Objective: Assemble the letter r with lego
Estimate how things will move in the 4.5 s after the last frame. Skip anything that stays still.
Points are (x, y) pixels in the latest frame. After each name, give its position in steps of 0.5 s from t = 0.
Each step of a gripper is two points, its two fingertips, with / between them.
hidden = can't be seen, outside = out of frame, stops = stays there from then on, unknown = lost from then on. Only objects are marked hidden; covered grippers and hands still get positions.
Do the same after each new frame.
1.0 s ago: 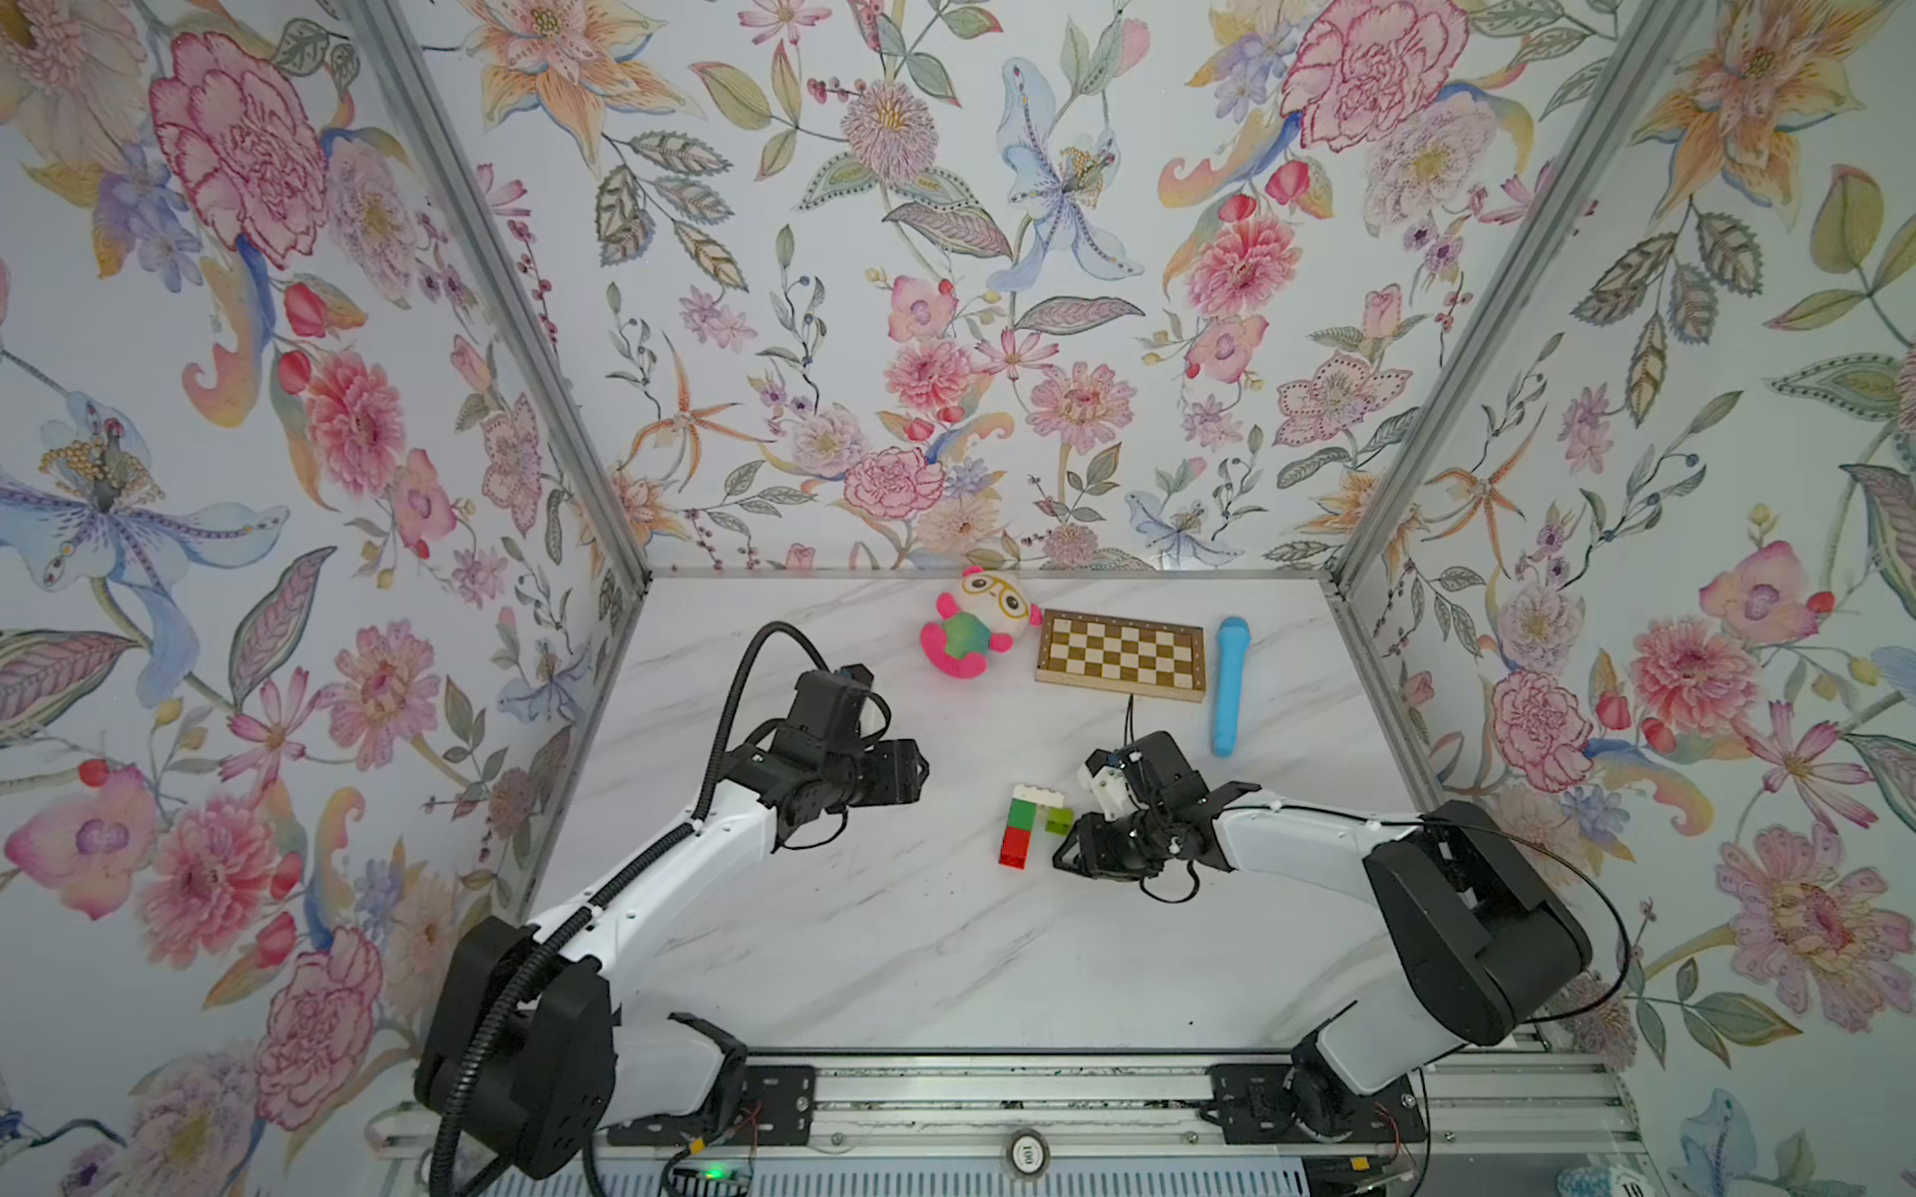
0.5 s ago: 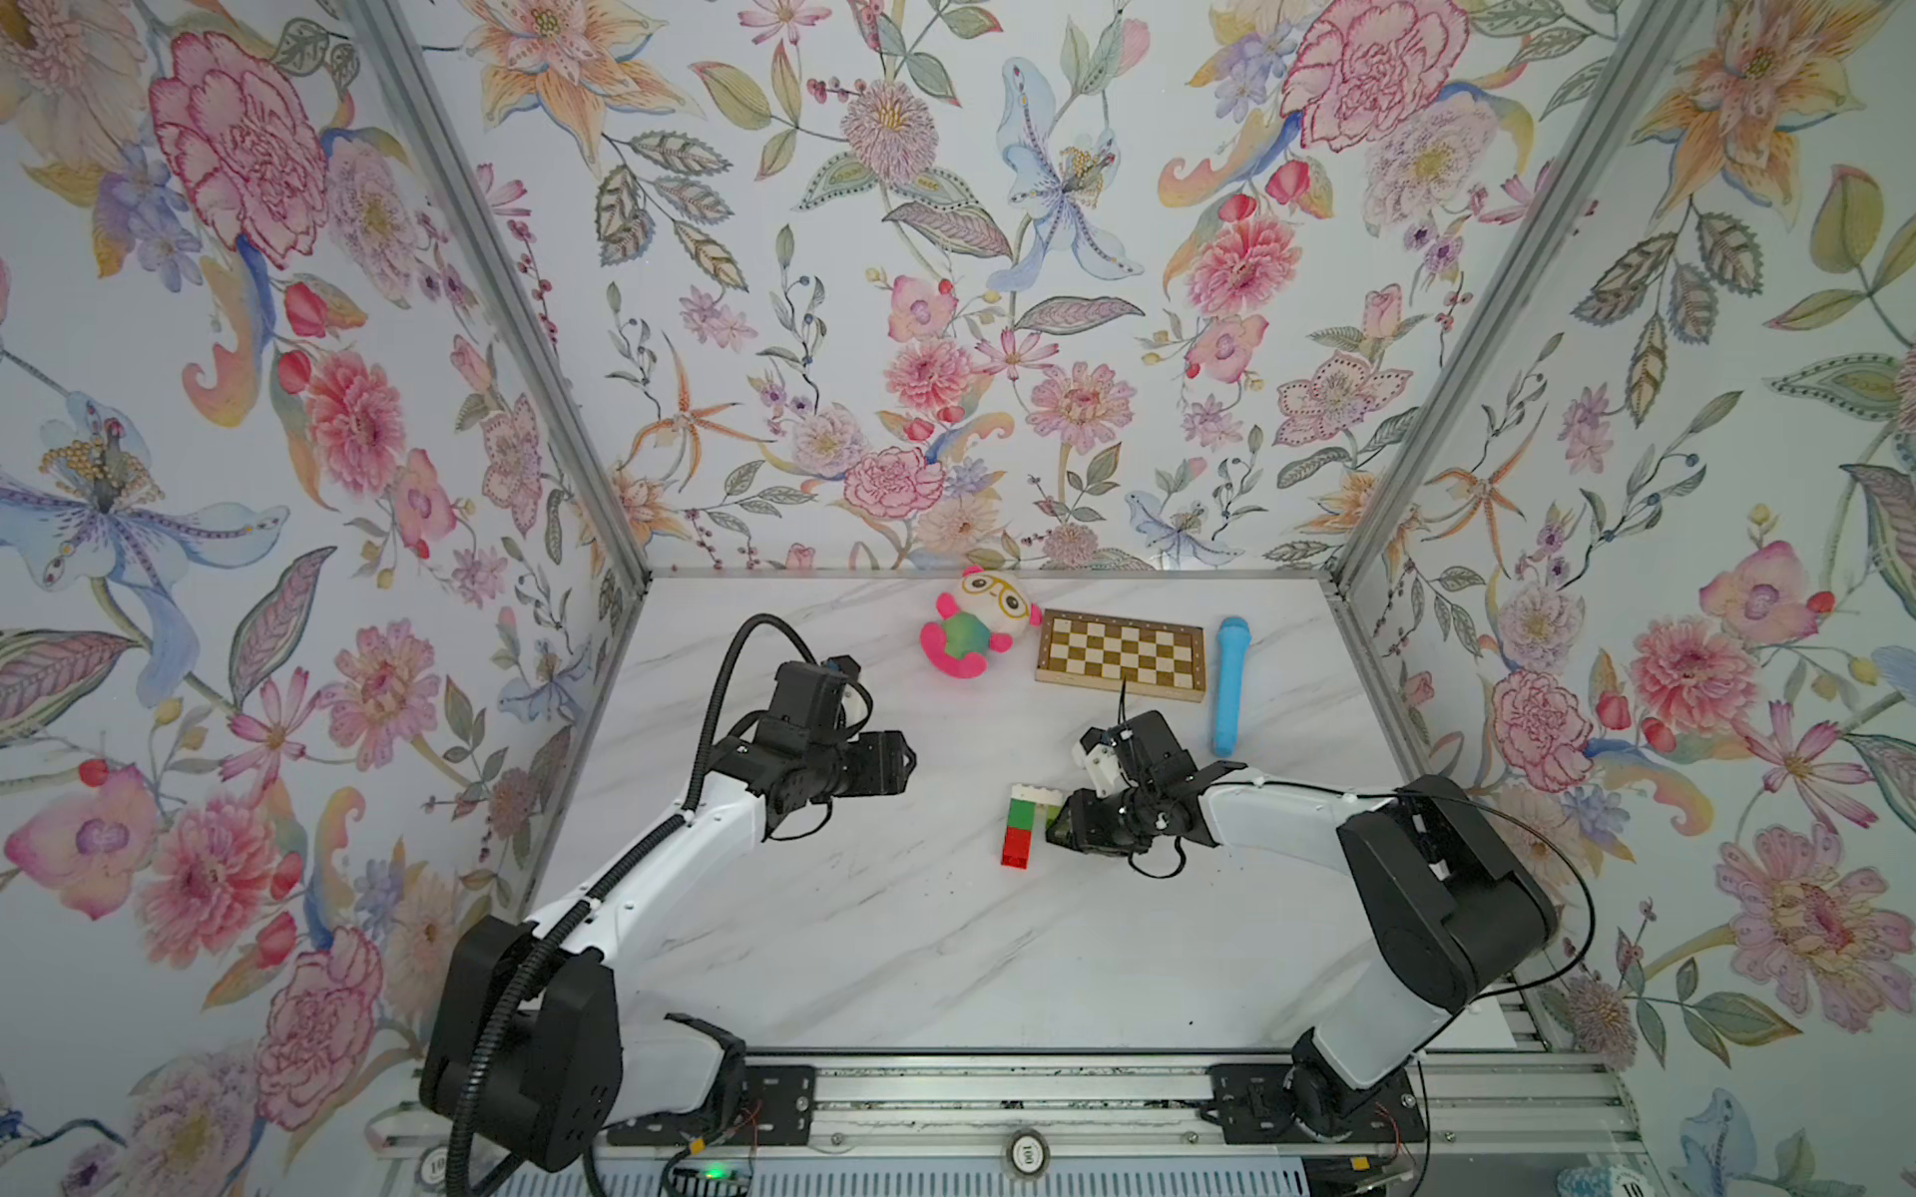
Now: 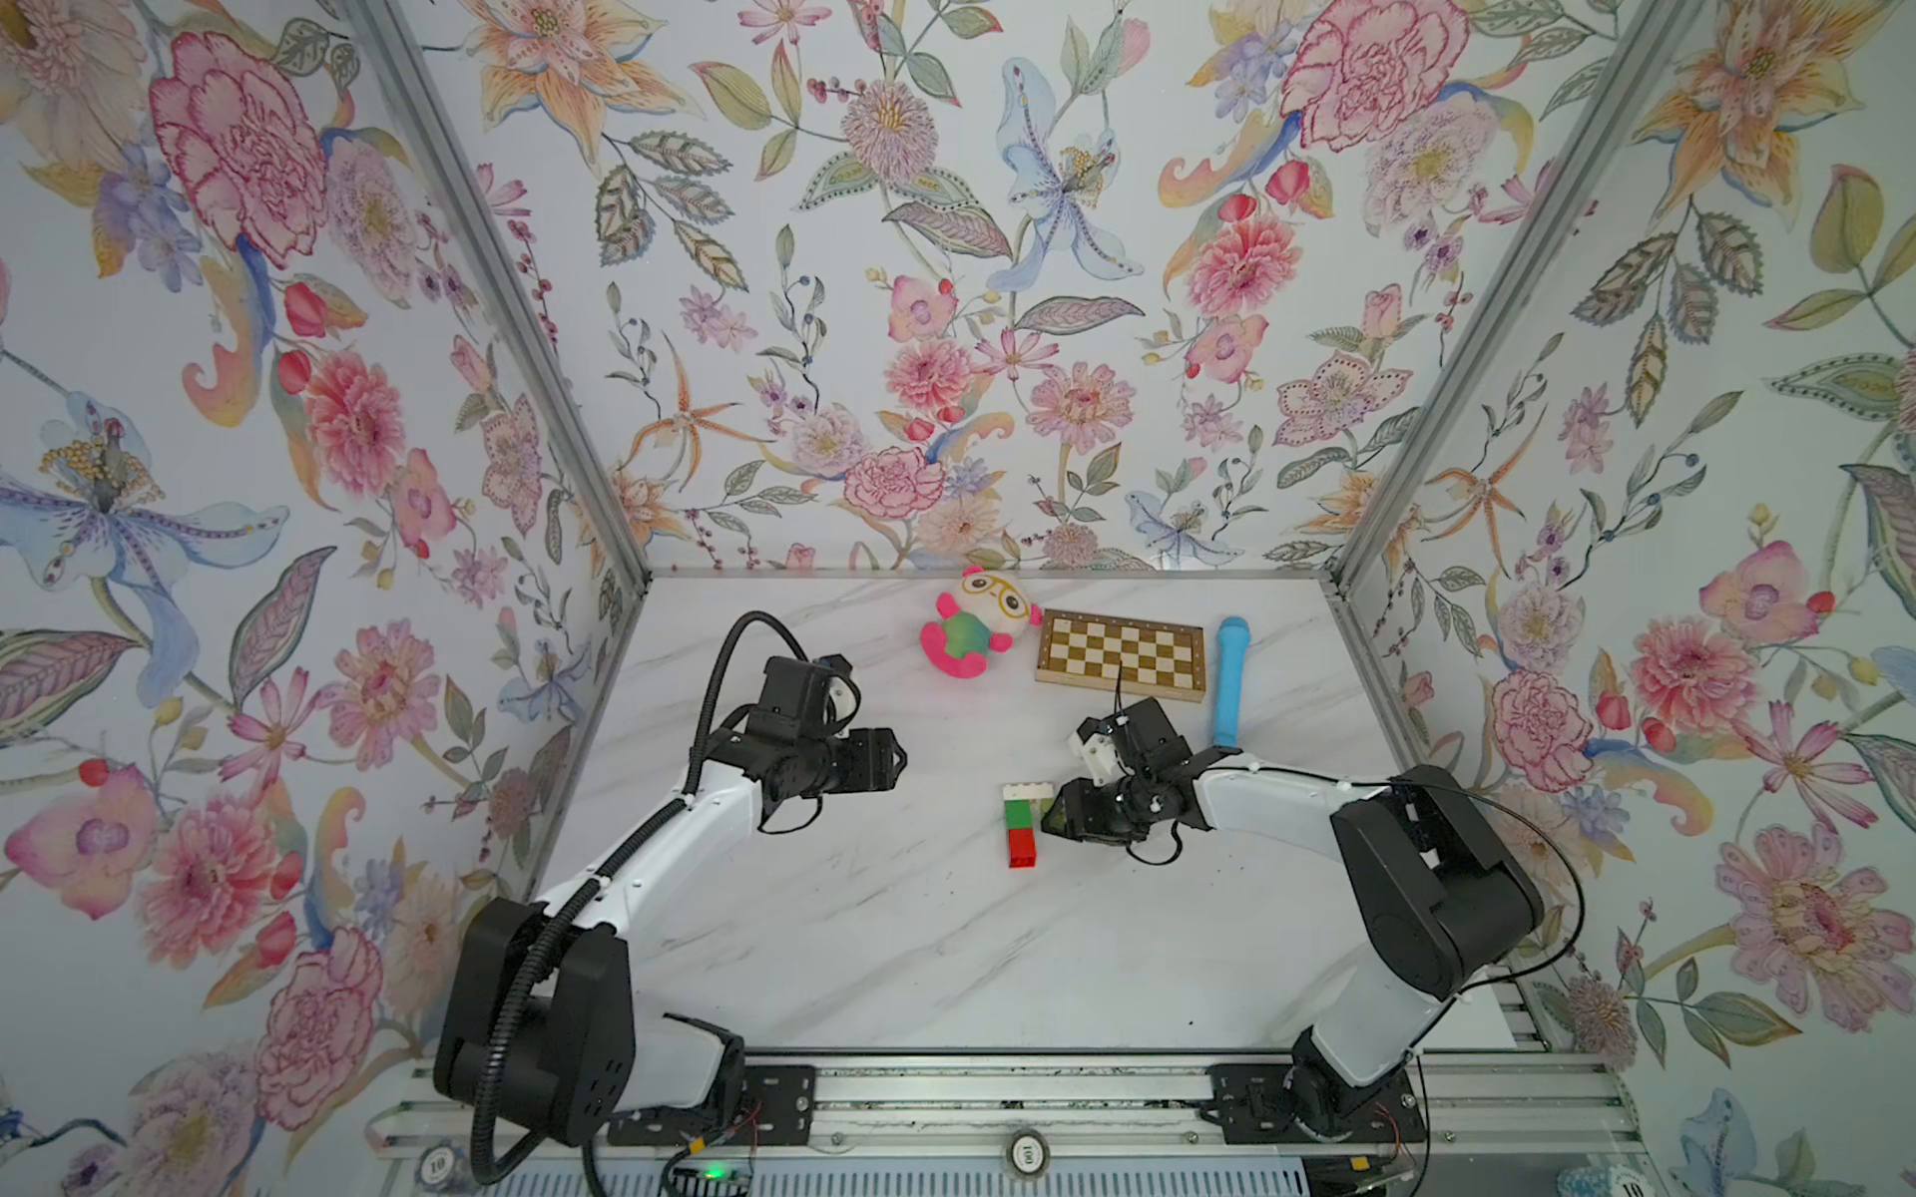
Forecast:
robot's left gripper: (853, 764)/(904, 760) (822, 754)/(880, 747) (816, 749)/(874, 741) (794, 746)/(853, 738) (722, 725)/(800, 716) (650, 752)/(730, 737) (659, 754)/(738, 738) stops
robot's right gripper: (1043, 826)/(1070, 830) (1077, 802)/(1107, 806) (1057, 853)/(1079, 854) (1033, 859)/(1055, 860) (1078, 786)/(1146, 791) (1230, 783)/(1312, 795) (1258, 760)/(1337, 779) (1231, 725)/(1307, 732) stops

